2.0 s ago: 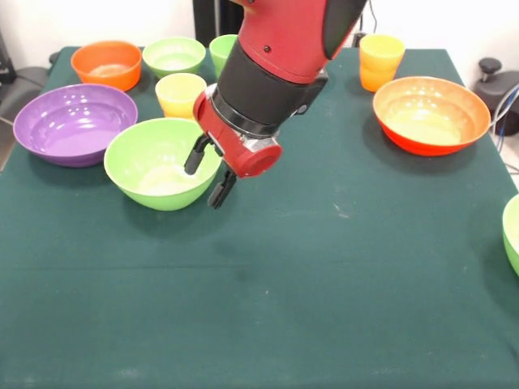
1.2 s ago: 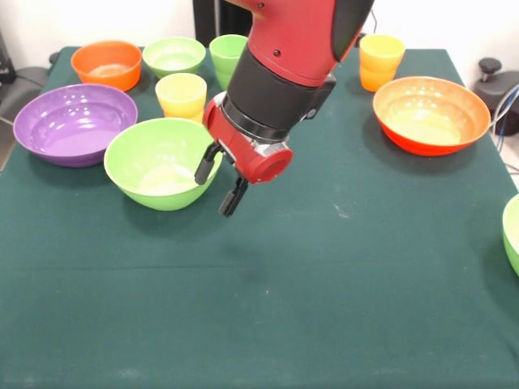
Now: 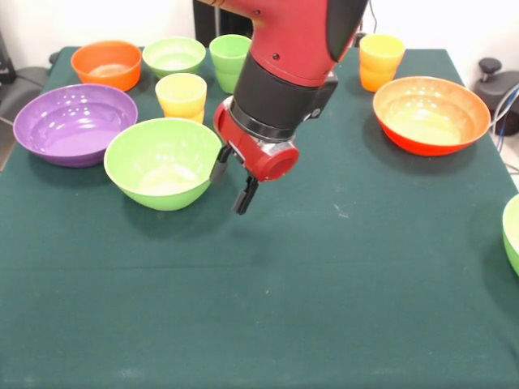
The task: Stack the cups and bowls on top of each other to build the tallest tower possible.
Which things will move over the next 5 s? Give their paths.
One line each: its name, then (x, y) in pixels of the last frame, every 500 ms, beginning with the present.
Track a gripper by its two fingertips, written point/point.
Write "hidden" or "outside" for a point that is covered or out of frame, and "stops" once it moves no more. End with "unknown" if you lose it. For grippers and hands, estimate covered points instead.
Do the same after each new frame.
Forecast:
robot gripper: (215, 181)/(239, 212) (217, 177)/(238, 205) (215, 162)/(234, 190) (225, 165)/(246, 192) (226, 168)/(246, 194) (232, 133)/(251, 155) (233, 84)/(250, 106) (199, 73)/(208, 92) (174, 75)/(180, 95) (194, 85)/(203, 106) (210, 95)/(221, 116)

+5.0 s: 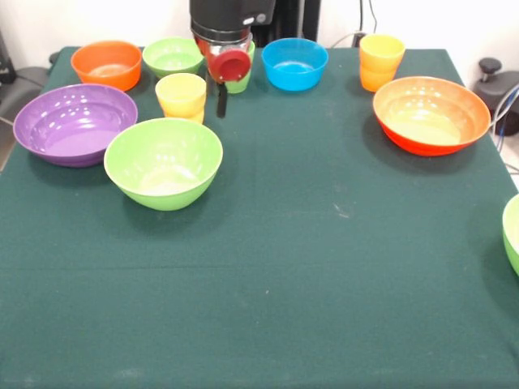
robot gripper: (210, 95)/(221, 116) (192, 98)/(199, 120) (174, 97)/(179, 118) (175, 95)/(182, 115) (191, 96)/(200, 116) (200, 96)/(211, 116) (179, 85)/(188, 104) (165, 78)/(173, 97) (177, 88)/(188, 108) (182, 99)/(194, 118) (181, 102)/(191, 121)

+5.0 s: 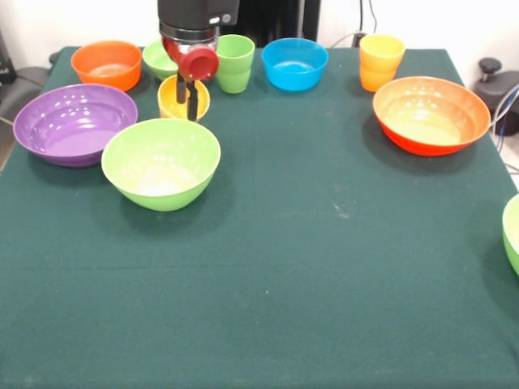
yellow cup: (182, 102) (177, 97) (173, 98) (171, 98) (171, 98) (171, 98) (171, 98) (174, 98) (180, 96) (186, 92) (191, 91)
robot gripper: (181, 102)/(191, 121) (174, 81)/(182, 97) (191, 77)/(200, 92) (216, 81)/(231, 97) (218, 83)/(233, 100) (199, 80)/(211, 97) (191, 78)/(203, 95) (191, 82)/(204, 99) (189, 88)/(202, 105) (191, 89)/(204, 106) (194, 94)/(208, 111)

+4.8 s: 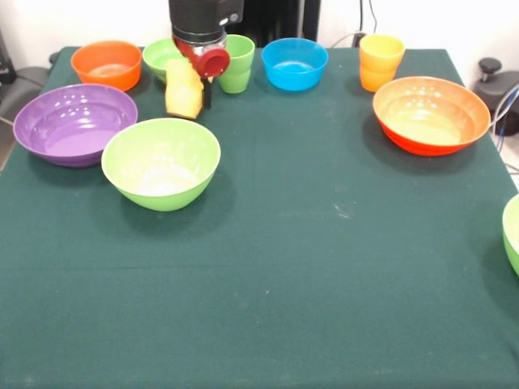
yellow cup: (188, 88) (197, 99) (214, 113) (249, 130) (271, 132) (249, 136) (220, 155) (210, 174) (210, 187) (200, 186) (183, 173)
large green bowl: (161, 165) (161, 165) (161, 165) (161, 165) (161, 165) (155, 165) (138, 172) (129, 177) (128, 177) (118, 178) (101, 181)
robot gripper: (193, 90)/(206, 107) (198, 102)/(212, 119) (212, 117)/(227, 134) (247, 132)/(264, 151) (270, 137)/(288, 156) (250, 141)/(264, 160) (221, 160)/(232, 181) (213, 177)/(224, 200) (209, 193)/(222, 217) (193, 194)/(207, 219) (174, 182)/(186, 206)

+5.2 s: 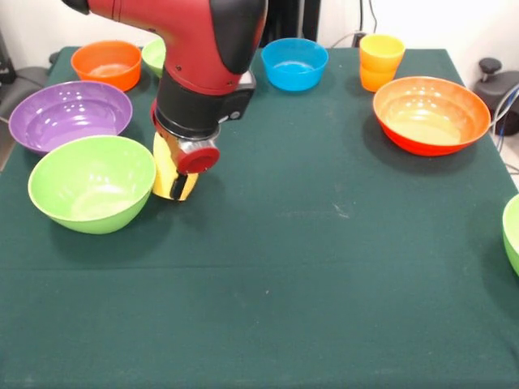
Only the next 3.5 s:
yellow cup: (174, 165) (174, 156) (180, 151) (190, 111) (175, 94) (91, 53) (64, 8) (83, 2)
robot gripper: (165, 174)/(174, 199) (170, 163)/(178, 186) (188, 152)/(195, 174) (189, 119)/(195, 139) (173, 101)/(176, 122) (93, 63)/(92, 85) (57, 15)/(54, 36) (58, 1)/(49, 15)

